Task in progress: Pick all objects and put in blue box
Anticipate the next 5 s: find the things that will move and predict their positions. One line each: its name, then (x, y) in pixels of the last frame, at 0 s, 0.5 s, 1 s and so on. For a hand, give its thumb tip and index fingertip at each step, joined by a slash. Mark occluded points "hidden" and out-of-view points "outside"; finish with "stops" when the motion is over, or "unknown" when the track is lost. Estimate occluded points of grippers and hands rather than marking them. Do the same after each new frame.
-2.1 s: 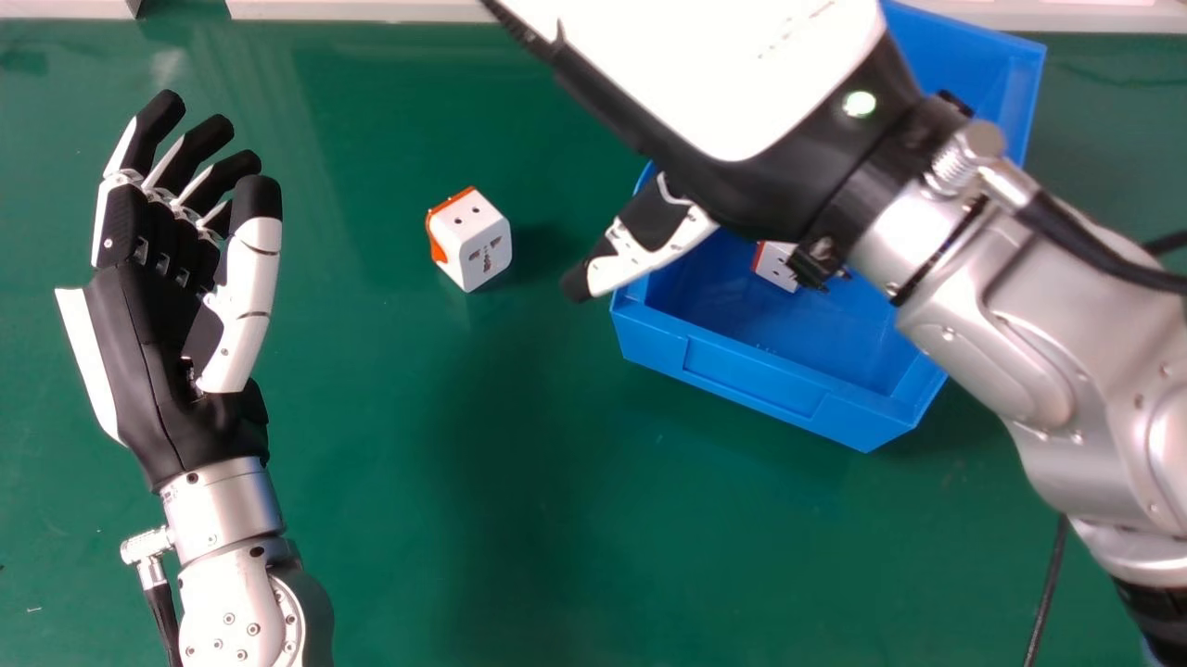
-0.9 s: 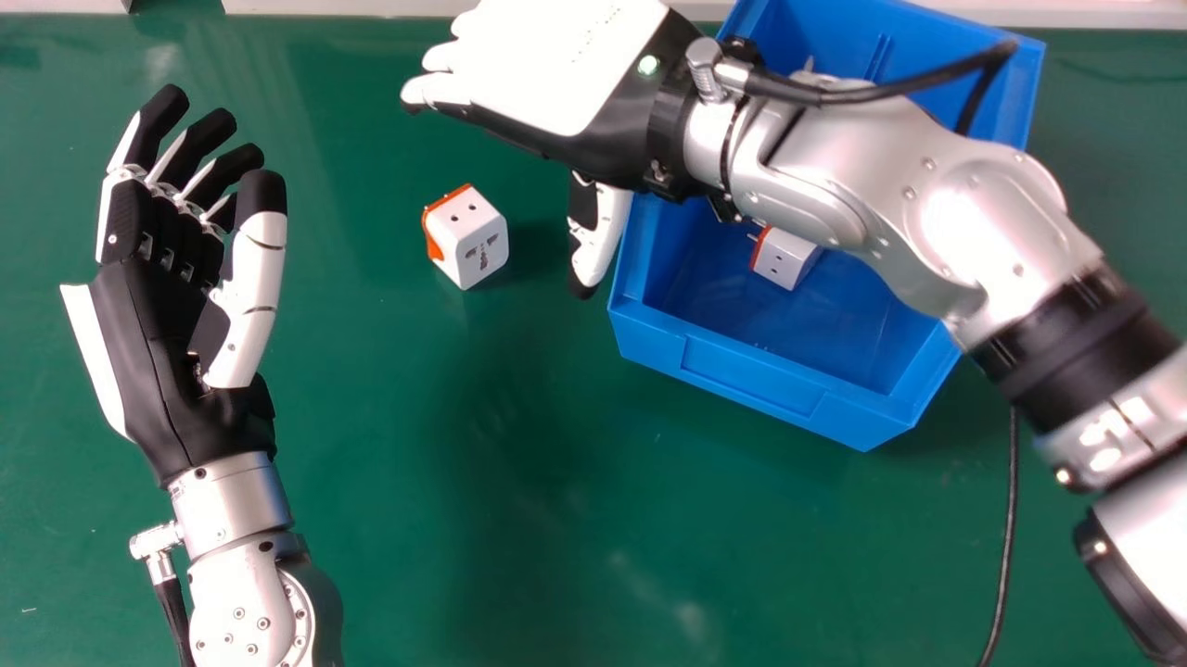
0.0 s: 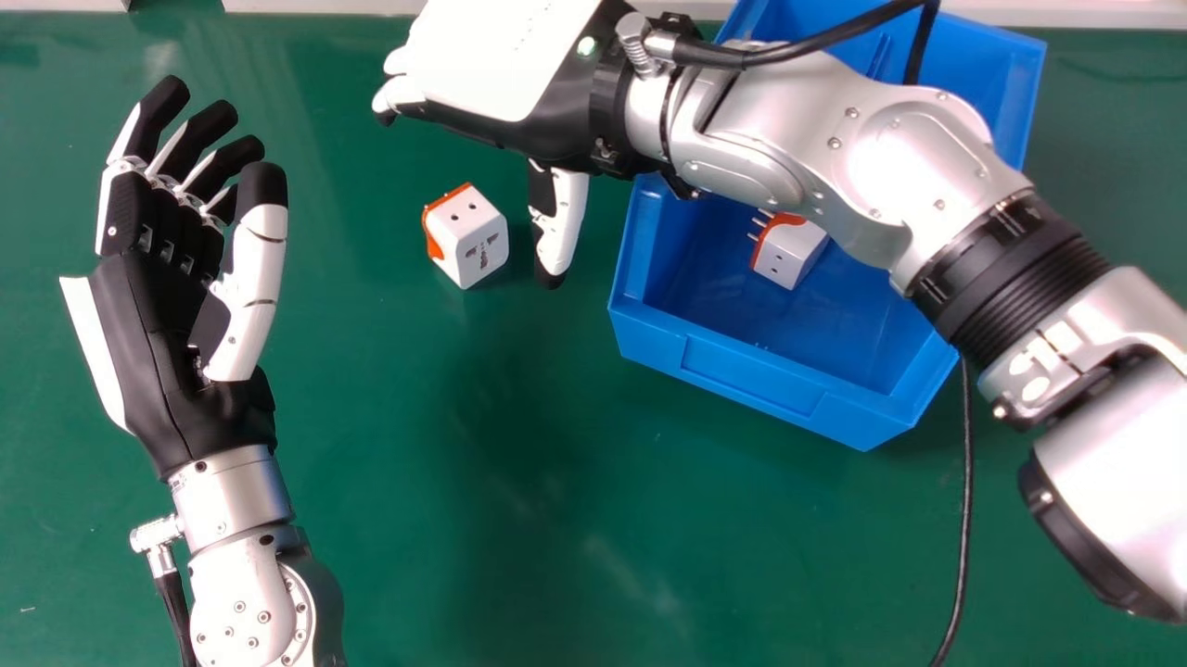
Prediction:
left robot hand: (263, 169)/(176, 82) (263, 169)/(176, 82) (259, 169)/(169, 82) (254, 169)/(161, 81) (253, 170)/(160, 81) (252, 175)/(160, 88) (248, 182)/(157, 97) (247, 185)/(156, 100) (244, 190)/(150, 107) stops
right robot hand: (549, 283)/(382, 117) (538, 296)/(380, 139) (545, 286)/(412, 139) (546, 293)/(422, 153) (524, 314)/(396, 177) (527, 332)/(398, 195) (545, 339)/(424, 199) (549, 347)/(437, 209) (544, 346)/(431, 212) (540, 332)/(424, 196) (532, 324)/(415, 180)

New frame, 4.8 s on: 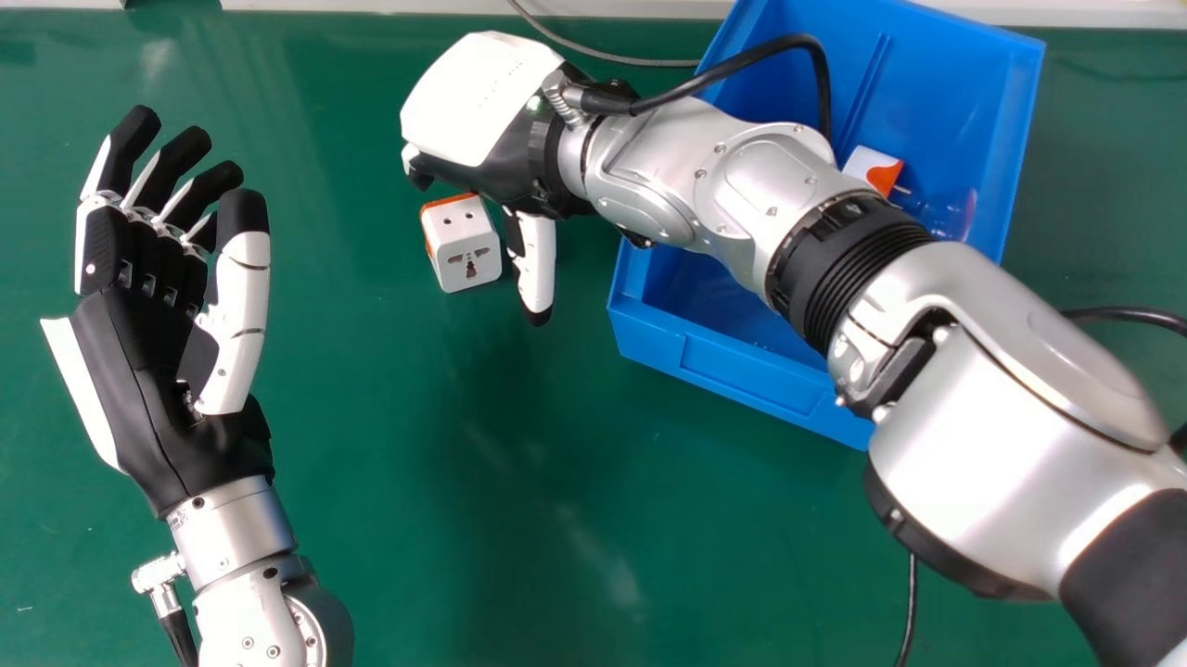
white and orange plug adapter: (460, 243) (460, 243) (460, 243) (462, 249) (454, 277) (447, 322) (492, 383) (512, 409) stops
left robot hand: (243, 193)/(146, 111) (250, 204)/(152, 117) (247, 217)/(146, 122) (251, 243)/(145, 147) (256, 256)/(152, 163) (263, 243)/(159, 153) (268, 235)/(169, 142) (273, 228)/(177, 134) stops
right robot hand: (536, 321)/(421, 183) (527, 330)/(406, 176) (516, 358)/(391, 195) (536, 375)/(411, 213) (536, 395)/(409, 255) (536, 431)/(397, 315) (564, 502)/(417, 401) (578, 533)/(431, 442) (586, 504)/(439, 442) (595, 475)/(448, 432) (595, 462)/(453, 422)

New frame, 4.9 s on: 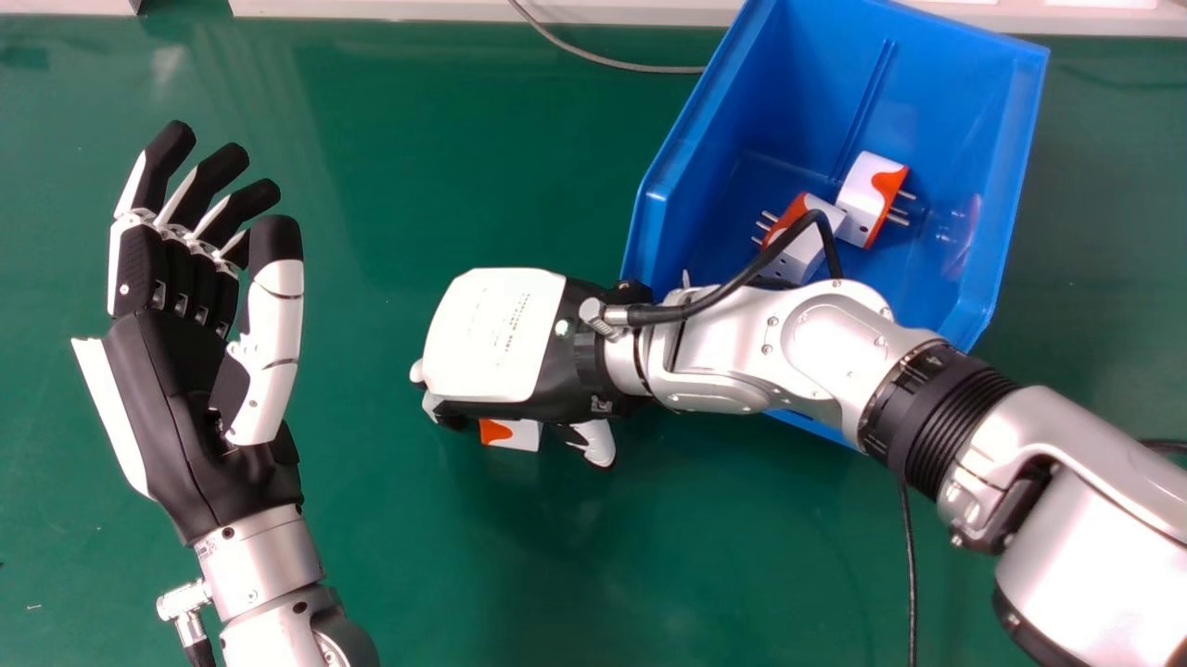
white and orange plug adapter: (514, 408) (511, 409) (514, 410) (523, 410) (517, 390) (501, 279) (536, 179) (618, 122) (715, 75) (814, 80) (842, 128)
right robot hand: (603, 463)/(456, 422) (566, 455)/(438, 421) (546, 451)/(432, 421) (553, 453)/(442, 422) (547, 430)/(446, 389) (526, 326)/(431, 251) (539, 243)/(476, 125) (600, 188)/(591, 56) (678, 139)/(723, 5) (773, 139)/(816, 16) (807, 180)/(817, 52)

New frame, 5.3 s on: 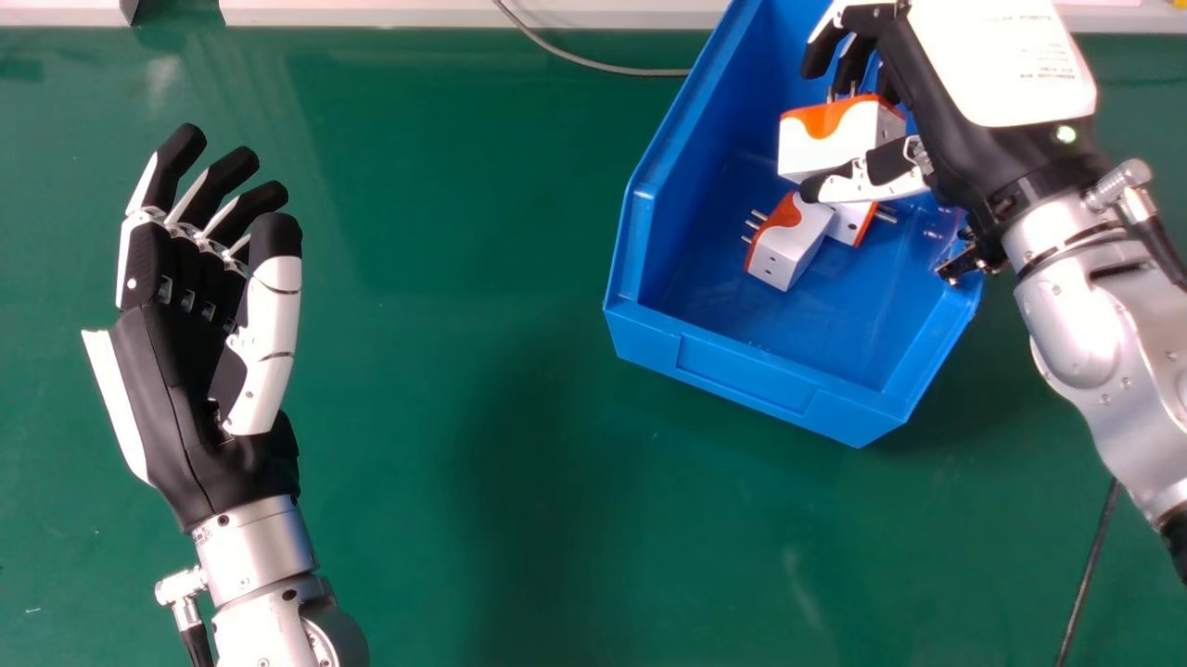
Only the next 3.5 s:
white and orange plug adapter: (840, 139) (842, 139) (843, 227) (864, 295) stops
left robot hand: (276, 219)/(193, 130) (280, 222)/(198, 133) (279, 221)/(196, 131) (280, 221)/(198, 130) (282, 222)/(200, 130) (288, 252)/(207, 165) (312, 266)/(234, 183) (316, 273)/(240, 190)
right robot hand: (807, 191)/(810, 70) (816, 191)/(814, 74) (824, 215)/(815, 12) (810, 221)/(816, 0) (772, 128)/(909, 0) (852, 281)/(955, 164) (917, 350)/(929, 244) (907, 392)/(899, 279)

